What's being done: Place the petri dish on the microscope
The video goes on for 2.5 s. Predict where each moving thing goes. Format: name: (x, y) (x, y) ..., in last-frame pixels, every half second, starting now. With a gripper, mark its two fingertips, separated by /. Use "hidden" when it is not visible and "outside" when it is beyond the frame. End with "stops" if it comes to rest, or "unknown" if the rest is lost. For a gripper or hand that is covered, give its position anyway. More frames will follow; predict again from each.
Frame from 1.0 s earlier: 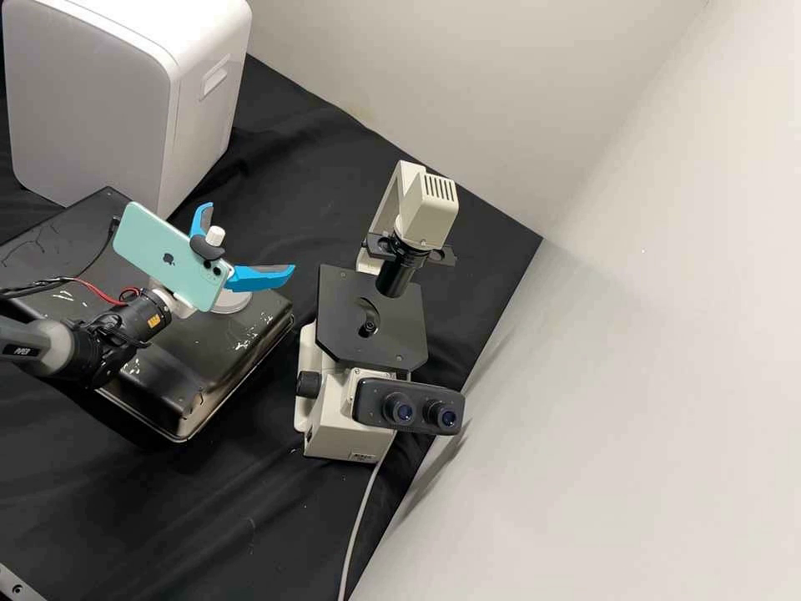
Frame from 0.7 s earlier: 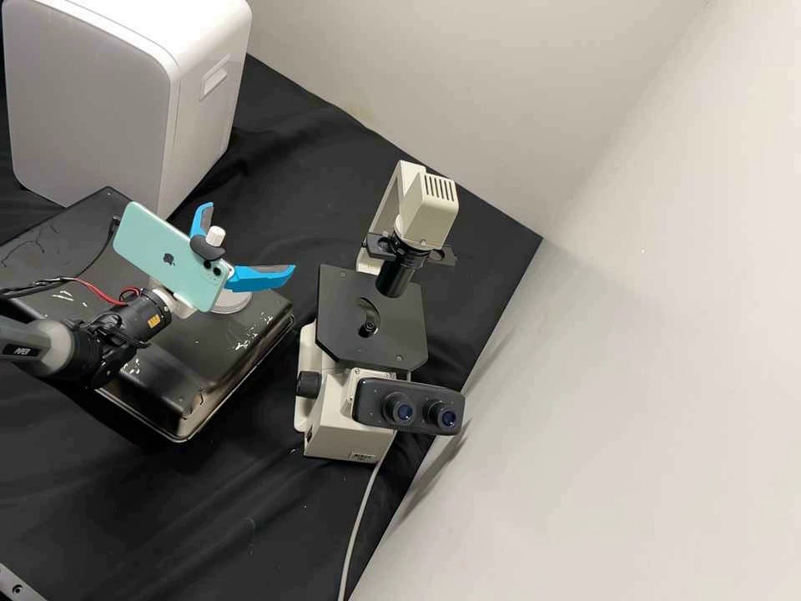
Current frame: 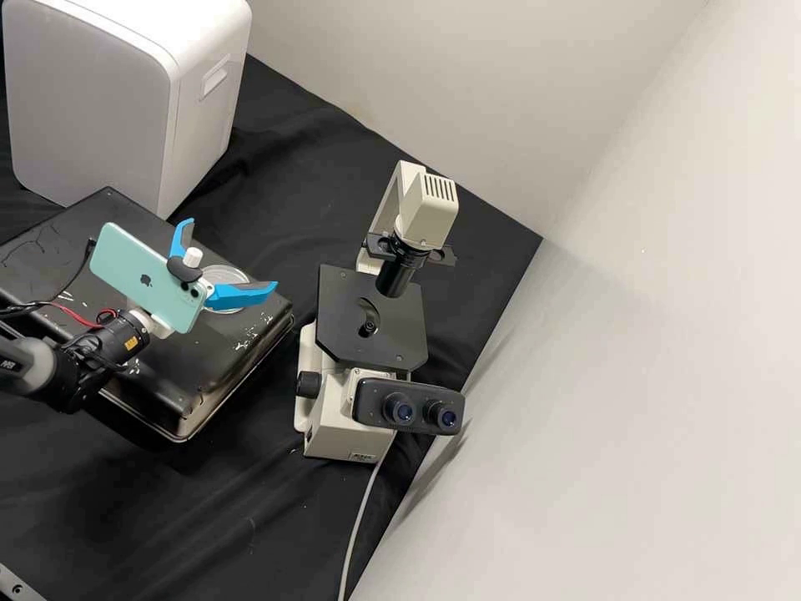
blue robot gripper: (193, 219)/(277, 283) (185, 238)/(267, 301) (183, 252)/(263, 314) (186, 252)/(266, 312) (190, 250)/(268, 310) (193, 249)/(270, 308)

